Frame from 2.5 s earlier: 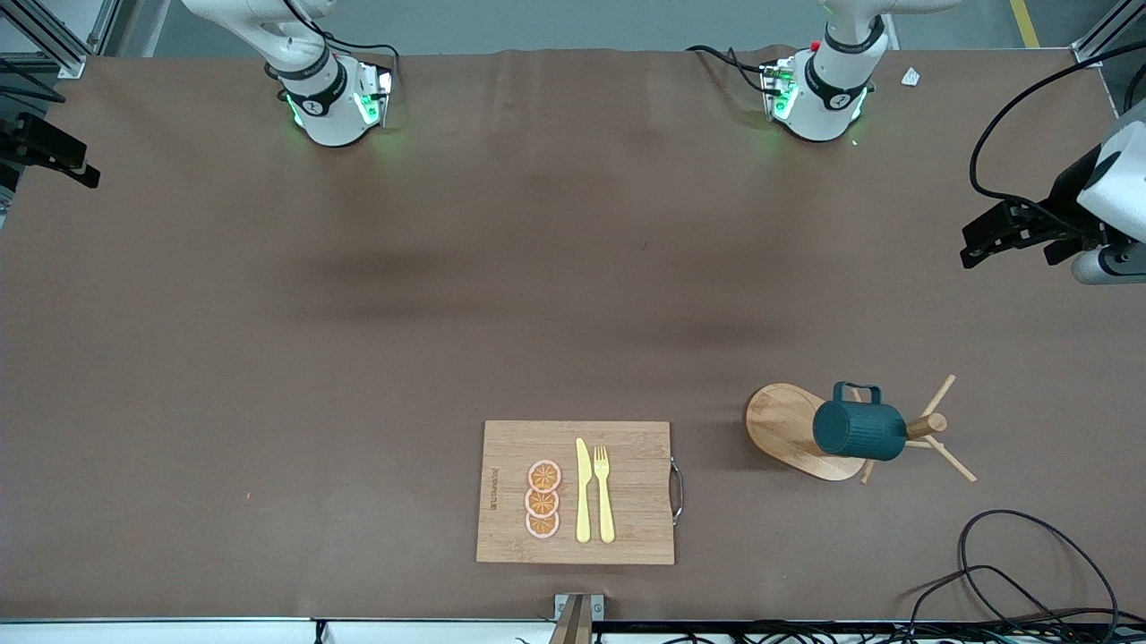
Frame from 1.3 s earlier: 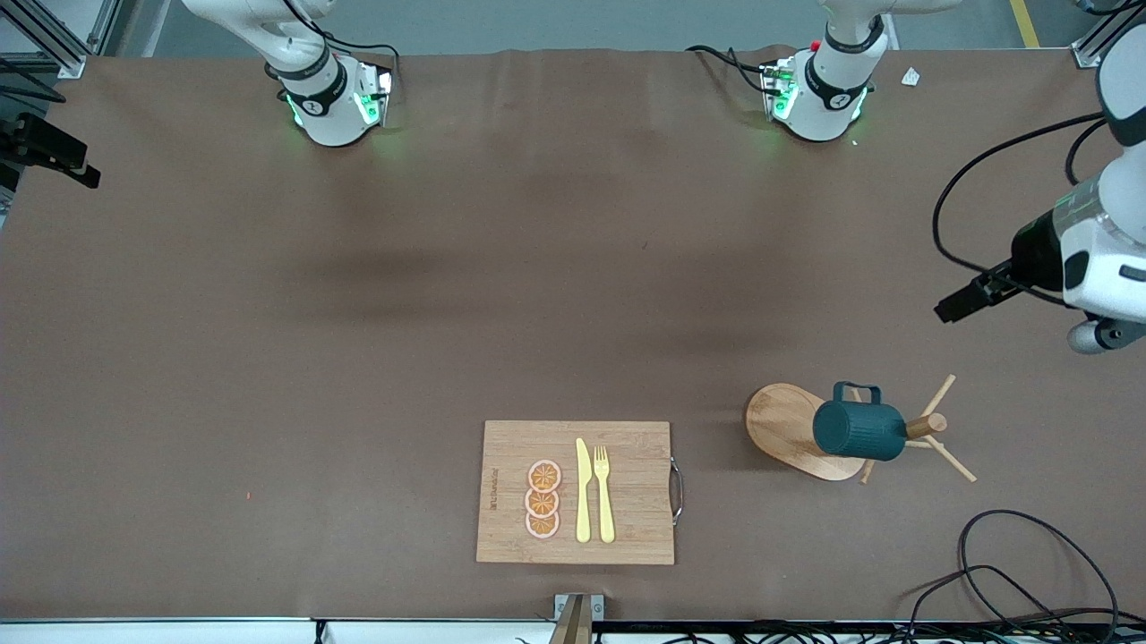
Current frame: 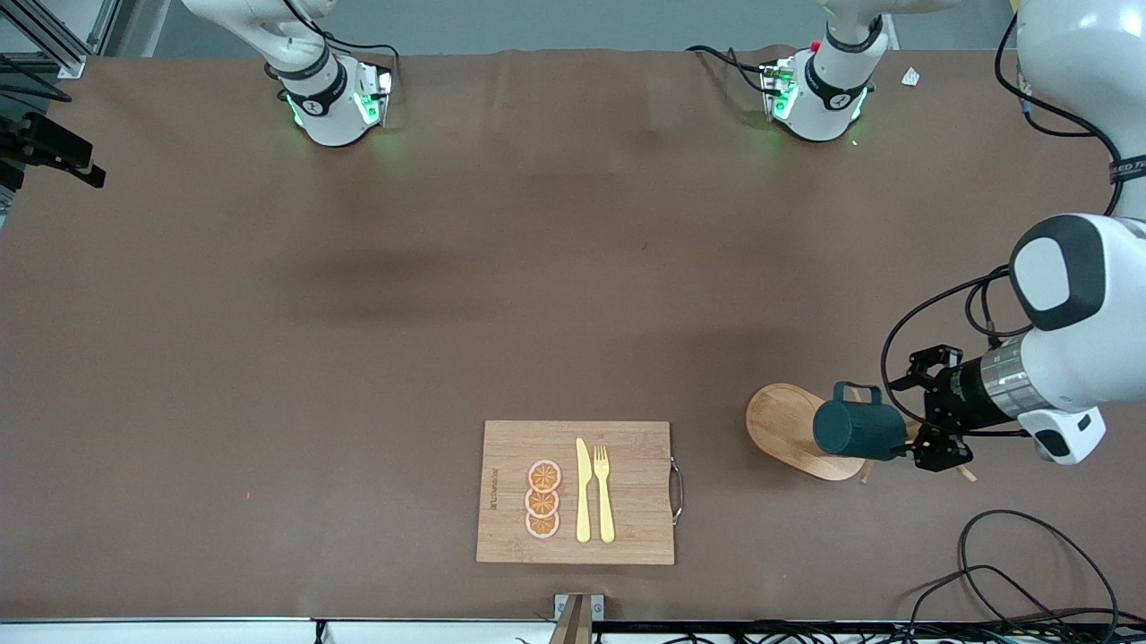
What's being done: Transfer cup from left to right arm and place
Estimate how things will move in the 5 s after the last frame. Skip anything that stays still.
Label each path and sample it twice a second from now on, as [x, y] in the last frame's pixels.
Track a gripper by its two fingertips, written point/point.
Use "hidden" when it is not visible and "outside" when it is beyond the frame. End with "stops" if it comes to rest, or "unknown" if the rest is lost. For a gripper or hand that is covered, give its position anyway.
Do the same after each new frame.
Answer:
dark teal mug: [859, 426] [859, 426] [858, 424] [846, 420] [801, 406] [690, 360] [562, 320] [508, 315] [481, 310] [486, 292] [489, 281]
robot's left gripper: [897, 451]/[893, 391] [873, 454]/[870, 394] [859, 453]/[857, 400] [852, 456]/[851, 404] [805, 437]/[811, 384] [671, 378]/[701, 338] [523, 315]/[575, 300] [465, 310]/[513, 311] [462, 306]/[504, 310] [466, 293]/[506, 297] [472, 274]/[516, 273]
robot's right gripper: [24, 181]/[101, 181] [29, 182]/[106, 180] [30, 182]/[107, 181] [29, 182]/[106, 181] [25, 183]/[102, 182] [24, 192]/[100, 192] [38, 245]/[108, 248] [63, 289]/[129, 290] [106, 326]/[165, 329] [166, 331]/[219, 342] [182, 330]/[233, 347]

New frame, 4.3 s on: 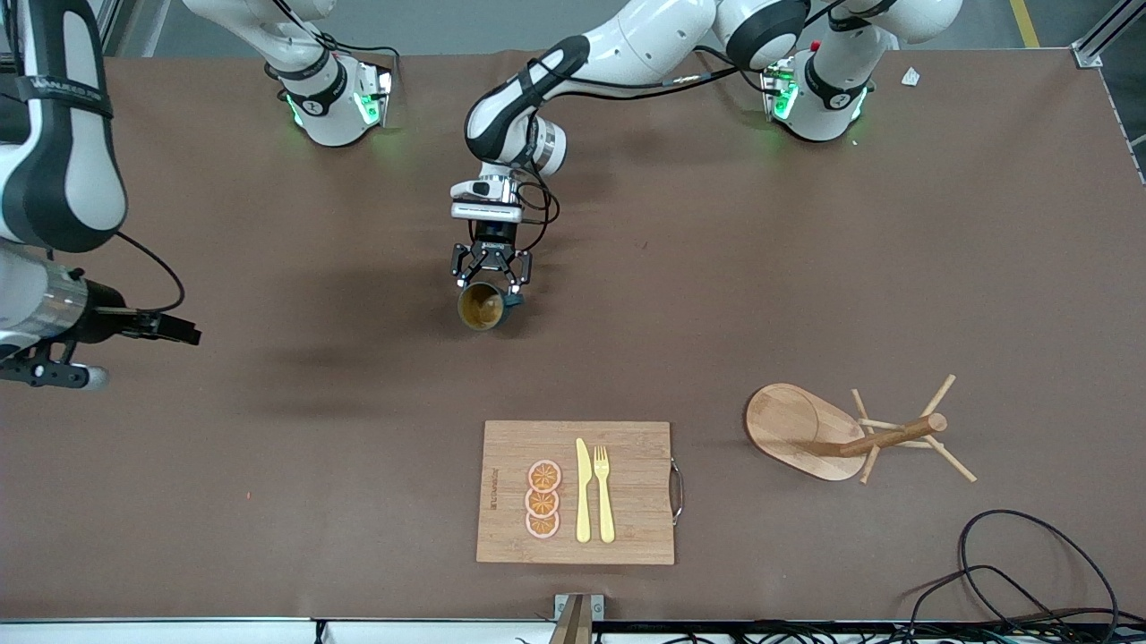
dark teal mug: [483, 304] [489, 281] [489, 281] [489, 281] [489, 281] [489, 281] [489, 281] [489, 281] [489, 281] [478, 286] [444, 294]
robot's left gripper: [466, 302]/[507, 307] [467, 285]/[512, 288] [475, 260]/[519, 252] [484, 263]/[533, 245] [583, 289]/[647, 278] [741, 292]/[814, 286] [831, 290]/[906, 292] [957, 272]/[1033, 276] [984, 274]/[1061, 269] [970, 283]/[1048, 279] [990, 298]/[1067, 291]
robot's right gripper: [137, 332]/[192, 338] [182, 328]/[233, 345] [197, 327]/[245, 350] [263, 310]/[303, 345] [329, 288]/[359, 331] [422, 257]/[437, 305] [466, 250]/[472, 297] [470, 236]/[476, 278] [480, 251]/[482, 269] [471, 265]/[472, 267] [431, 287]/[433, 288]

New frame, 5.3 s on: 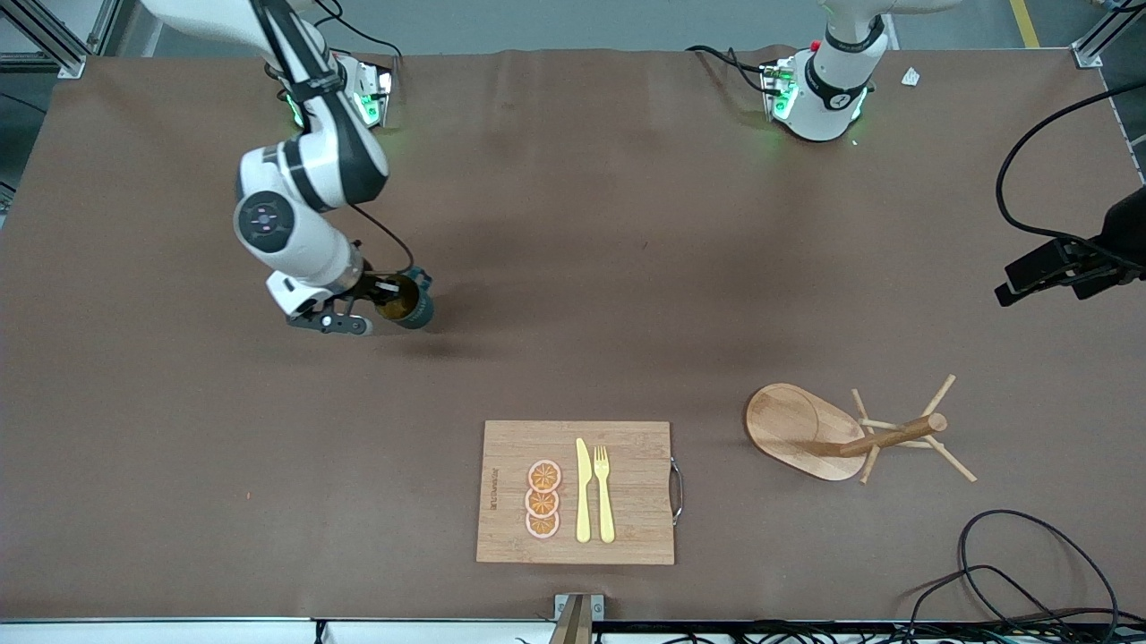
dark teal mug: [403, 299] [309, 297] [263, 302] [254, 322] stops
robot's right gripper: [379, 299]/[382, 299] [280, 309]/[282, 307] [244, 322]/[245, 320] [242, 339]/[242, 337] [243, 339]/[243, 336] [249, 344]/[249, 333] [235, 356]/[247, 312] [201, 348]/[233, 303] [164, 328]/[217, 301] [137, 283]/[197, 279] [78, 261]/[147, 260]

